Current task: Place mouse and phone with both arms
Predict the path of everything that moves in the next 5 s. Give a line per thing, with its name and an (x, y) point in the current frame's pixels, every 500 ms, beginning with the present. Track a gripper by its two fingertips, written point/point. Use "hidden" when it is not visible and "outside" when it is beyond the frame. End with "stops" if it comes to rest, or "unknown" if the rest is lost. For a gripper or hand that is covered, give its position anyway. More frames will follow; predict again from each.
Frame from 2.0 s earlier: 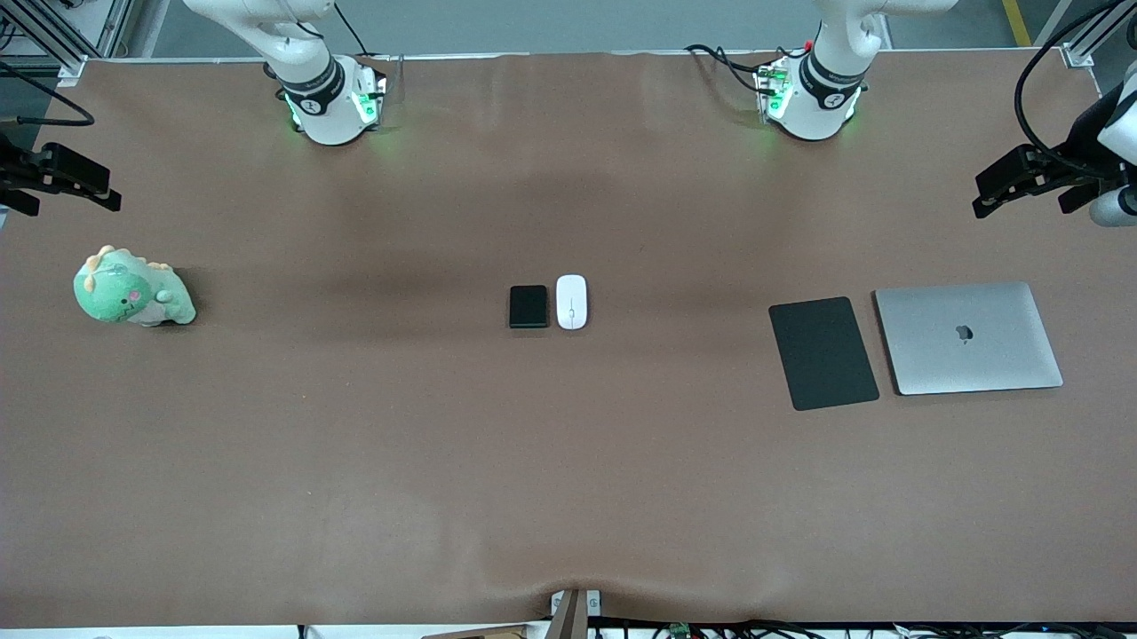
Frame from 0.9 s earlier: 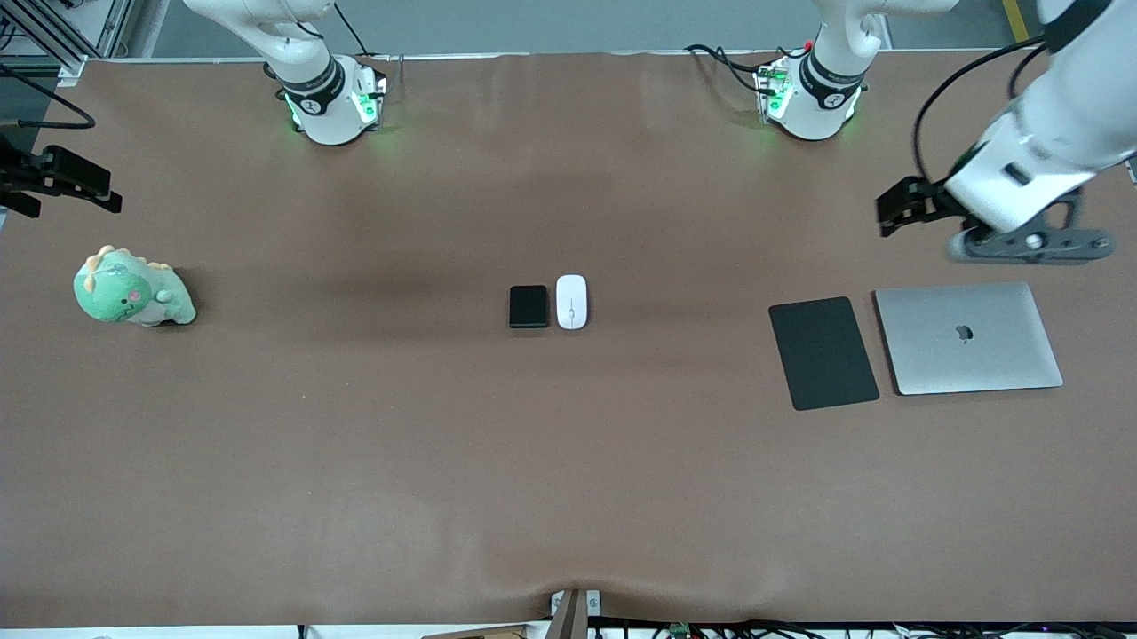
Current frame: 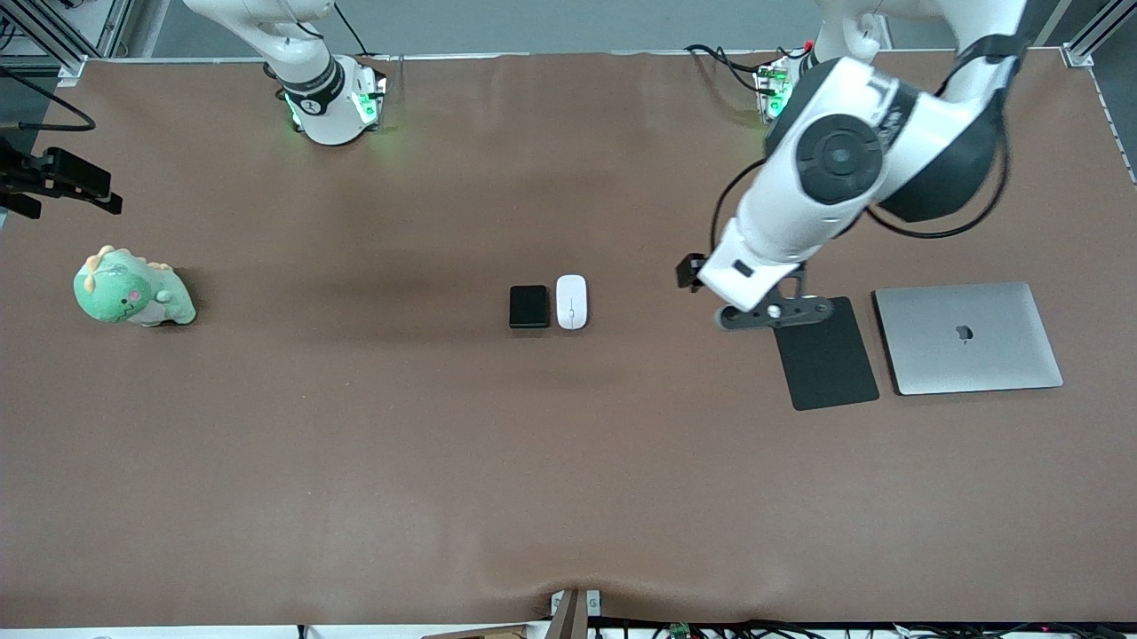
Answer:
robot's left gripper: (695, 287)/(757, 280) (619, 299)/(675, 292) (593, 304)/(646, 299) (569, 300)/(620, 298) (559, 304)/(606, 304) (549, 302)/(594, 304) (553, 303)/(596, 303) (559, 301)/(588, 301) (558, 302)/(587, 302) (556, 307)/(585, 306) (571, 318)/(602, 315)
robot's right gripper: (43, 211)/(118, 207) (44, 212)/(119, 208) (47, 213)/(122, 208) (47, 213)/(122, 208) (49, 213)/(124, 208) (47, 214)/(122, 209) (57, 223)/(131, 218) (59, 232)/(132, 226) (77, 271)/(146, 266) (113, 285)/(179, 278) (160, 300)/(220, 291)

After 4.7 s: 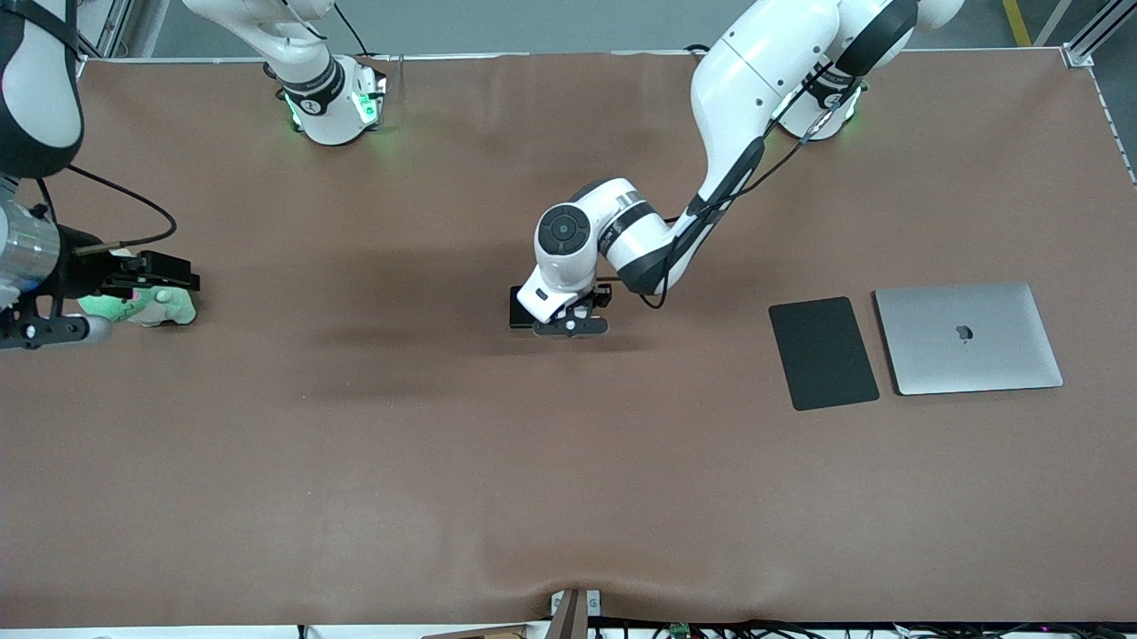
white computer mouse: hidden hidden hidden hidden (857, 346) (903, 343) (918, 340) (887, 342) (854, 347) (838, 350) (827, 352)
robot's left gripper: (558, 309)/(587, 308) (592, 326)/(624, 322) (678, 345)/(715, 339) (776, 353)/(816, 345) (844, 352)/(883, 344) (897, 347)/(936, 339) (904, 342)/(940, 336) (873, 346)/(906, 341) (839, 347)/(870, 345) (820, 353)/(849, 351) (812, 352)/(842, 351)
robot's right gripper: (134, 292)/(196, 284) (167, 302)/(231, 291) (233, 283)/(296, 280) (310, 267)/(370, 265) (373, 272)/(430, 270) (425, 290)/(478, 284) (463, 292)/(513, 287) (486, 299)/(533, 293) (494, 298)/(538, 294) (502, 303)/(546, 302) (507, 304)/(551, 304)

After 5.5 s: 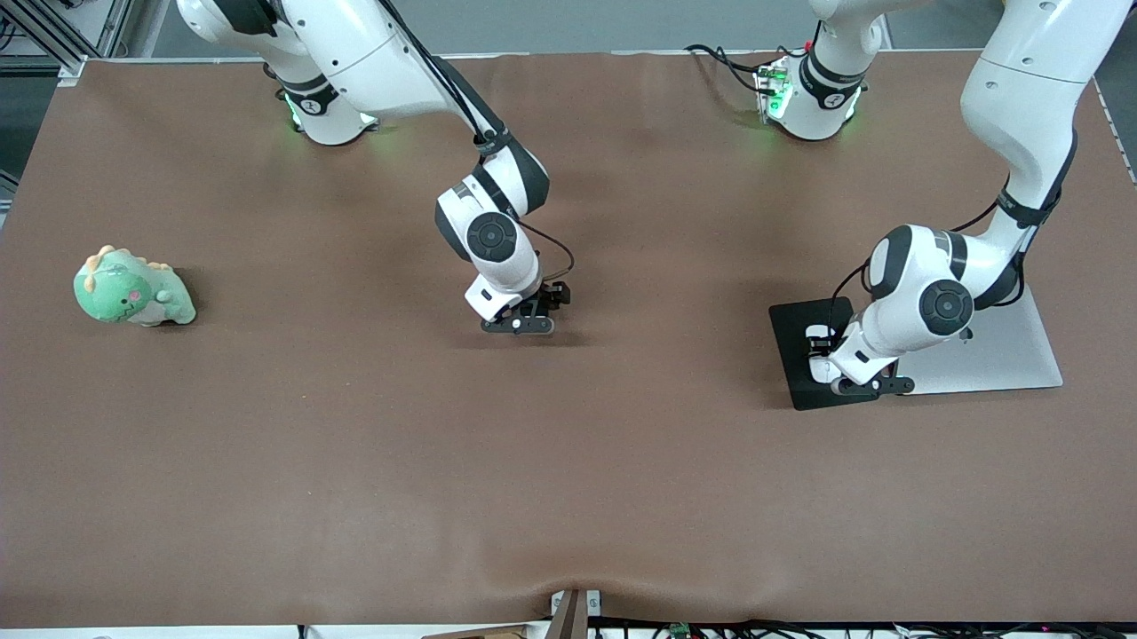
small black phone: (528, 305) (527, 305) (510, 306) (463, 310) (395, 317) (329, 321) (298, 319) (267, 318) (256, 313) stops
robot's left gripper: (809, 355)/(843, 354) (845, 374)/(898, 371) (969, 353)/(1042, 342) (1006, 323)/(1087, 309) (1018, 283)/(1099, 267) (1021, 216)/(1106, 206) (1020, 203)/(1106, 194) (1014, 200)/(1098, 192) stops
robot's right gripper: (513, 304)/(556, 304) (515, 306)/(551, 305) (492, 299)/(529, 300) (446, 300)/(486, 304) (369, 313)/(408, 319) (312, 315)/(349, 318) (271, 312)/(309, 315) (242, 316)/(279, 315) (247, 309)/(282, 307) (236, 308)/(270, 307) (235, 309)/(273, 307)

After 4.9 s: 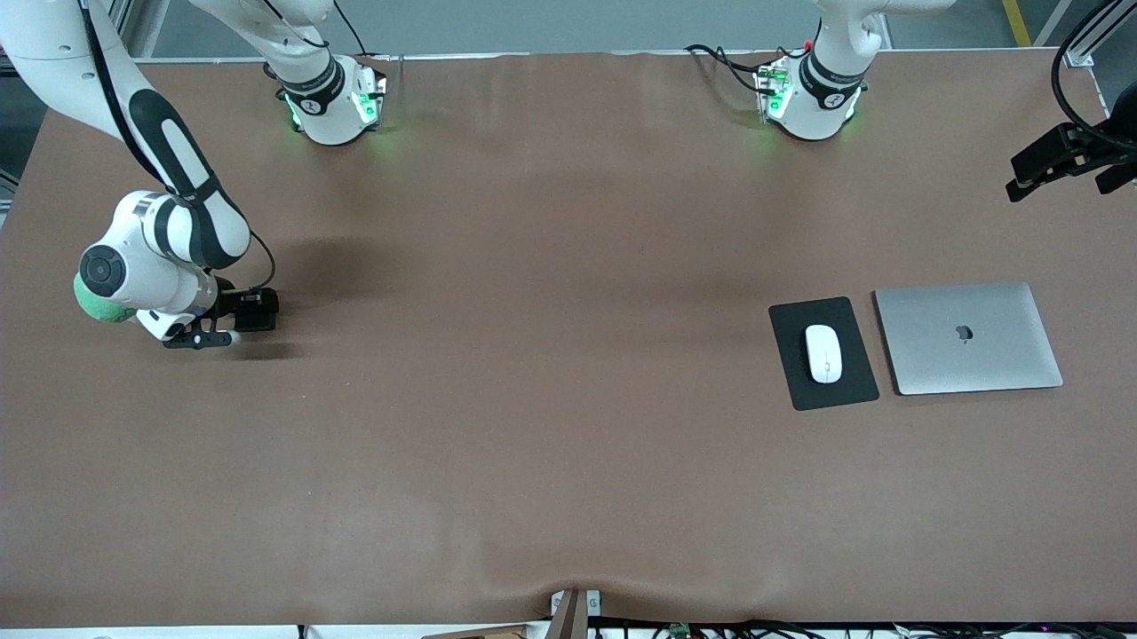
robot's left gripper: (1012, 195)/(1096, 187) (1013, 195)/(1096, 187) (1015, 196)/(1099, 187) (1018, 195)/(1103, 188) (1019, 195)/(1103, 188) (1020, 195)/(1104, 188) (1022, 195)/(1106, 187) (1022, 195)/(1107, 187) (1024, 195)/(1108, 187) (1014, 195)/(1097, 189) (972, 196)/(1051, 191)
robot's right gripper: (237, 308)/(273, 306) (217, 316)/(260, 313) (177, 329)/(225, 325) (130, 333)/(187, 328) (104, 318)/(168, 320) (99, 253)/(165, 257) (116, 237)/(183, 233) (90, 233)/(161, 226) (76, 226)/(147, 222) stops

